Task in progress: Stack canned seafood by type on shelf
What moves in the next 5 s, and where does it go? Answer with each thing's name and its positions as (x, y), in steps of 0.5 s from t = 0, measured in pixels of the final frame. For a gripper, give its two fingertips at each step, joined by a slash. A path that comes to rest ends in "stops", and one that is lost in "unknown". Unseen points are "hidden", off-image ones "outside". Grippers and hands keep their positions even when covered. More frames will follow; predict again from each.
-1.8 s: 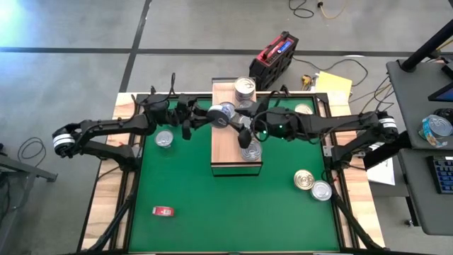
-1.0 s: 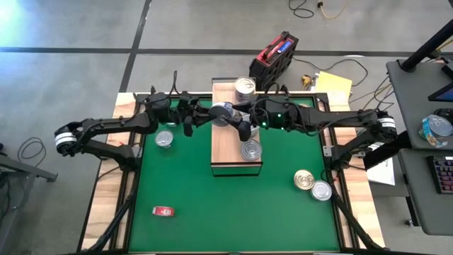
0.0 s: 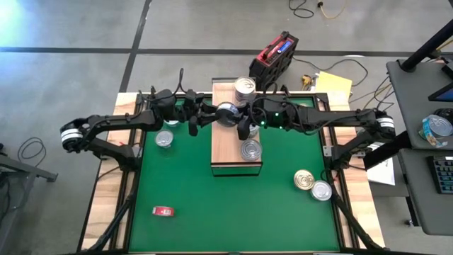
blue-labelled tuna can: (227, 114) (233, 114) (236, 115) (234, 118) (231, 118) (230, 116) (230, 114) (228, 114) (227, 113) (226, 111) (220, 105)
robot's left gripper: (222, 110)/(221, 117) (219, 116)/(218, 127) (219, 115)/(220, 124) (218, 127)/(220, 131) (220, 126)/(221, 127) (220, 123)/(222, 123) (219, 121)/(222, 122) (215, 116)/(220, 118) (227, 112)/(228, 113) (228, 111)/(228, 112) (221, 101)/(222, 102)
robot's right gripper: (227, 113)/(230, 109) (238, 110)/(240, 108) (236, 112)/(237, 110) (233, 114)/(232, 113) (231, 115)/(230, 114) (230, 114)/(229, 114) (229, 113)/(228, 112) (228, 111)/(227, 110) (227, 110)/(227, 110) (227, 109)/(226, 109) (227, 104)/(226, 103)

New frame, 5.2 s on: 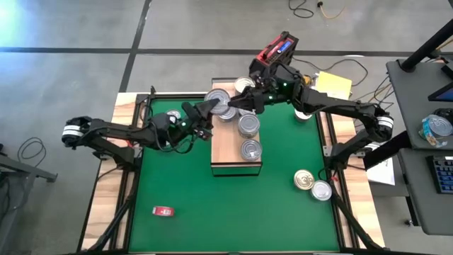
blue-labelled tuna can: (217, 101) (211, 106) (217, 114) (221, 121) (222, 125) (223, 128) (223, 128) (226, 122) (224, 119) (223, 113) (222, 112)
robot's left gripper: (218, 98)/(220, 100) (212, 102)/(214, 107) (220, 113)/(221, 118) (222, 117)/(223, 122) (224, 121)/(225, 126) (225, 125)/(226, 130) (224, 122)/(225, 128) (218, 110)/(220, 121) (198, 99)/(204, 110) (190, 106)/(196, 117) (202, 115)/(206, 126)
robot's right gripper: (229, 104)/(228, 101) (236, 132)/(235, 120) (232, 137)/(232, 127) (229, 131)/(231, 121) (228, 135)/(229, 121) (227, 133)/(226, 124) (226, 130)/(226, 125) (230, 124)/(231, 119) (229, 120)/(229, 115) (225, 116)/(225, 112) (226, 114)/(226, 109)

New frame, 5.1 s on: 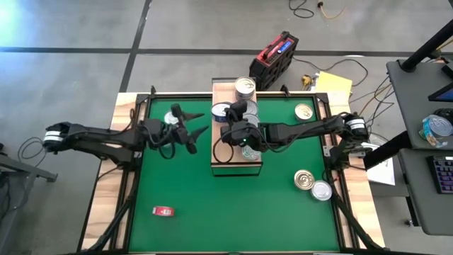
robot's left gripper: (205, 115)/(208, 126) (208, 113)/(212, 124) (211, 111)/(214, 121) (215, 113)/(217, 119) (213, 109)/(215, 114) (212, 109)/(214, 114) (213, 109)/(215, 115) (214, 109)/(216, 115) (215, 111)/(217, 117) (208, 100)/(214, 112) (206, 99)/(213, 111)

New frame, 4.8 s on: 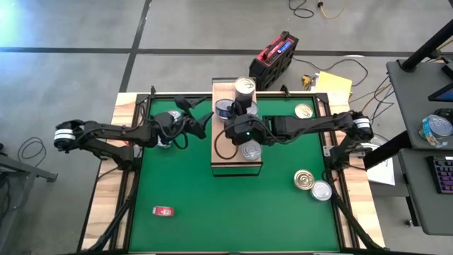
robot's left gripper: (206, 99)/(213, 112) (200, 99)/(207, 111) (181, 94)/(192, 106) stops

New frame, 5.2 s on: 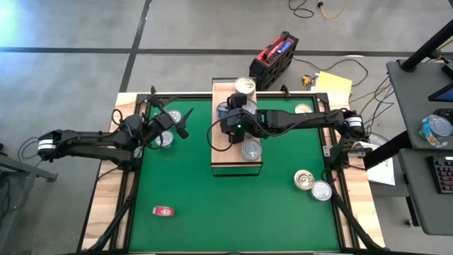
blue-labelled tuna can: (226, 113) (226, 114) (226, 119) (226, 130) (226, 136) (226, 137) (226, 137) stops
robot's left gripper: (183, 95)/(193, 107) (183, 95)/(193, 108) (197, 115)/(201, 130) (207, 125)/(208, 128) (213, 126)/(213, 126) (212, 133)/(212, 133) (209, 127)/(209, 127) (206, 127)/(206, 127) (204, 134)/(204, 134) stops
robot's right gripper: (225, 118)/(225, 108) (224, 120)/(226, 106) (223, 123)/(225, 106) (223, 123)/(225, 106) (222, 123)/(225, 106) (226, 140)/(227, 126) (229, 135)/(229, 134) (228, 137)/(228, 137) (228, 134)/(228, 134) stops

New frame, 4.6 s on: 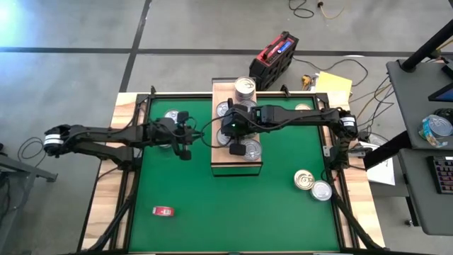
blue-labelled tuna can: (225, 137) (222, 136) (219, 135) (217, 134) stops
robot's left gripper: (204, 135)/(204, 135) (202, 130)/(203, 135) (202, 131)/(203, 136) (204, 132)/(204, 137) (205, 136)/(204, 141) (204, 141)/(203, 144) (206, 136)/(205, 142) (209, 131)/(208, 140) (212, 134)/(211, 142) (213, 134)/(212, 140) (211, 133)/(210, 136)
robot's right gripper: (228, 133)/(228, 133) (226, 134)/(226, 134) (221, 132)/(221, 132) (218, 130)/(218, 130) (223, 131)/(223, 131) (222, 131)/(222, 131) stops

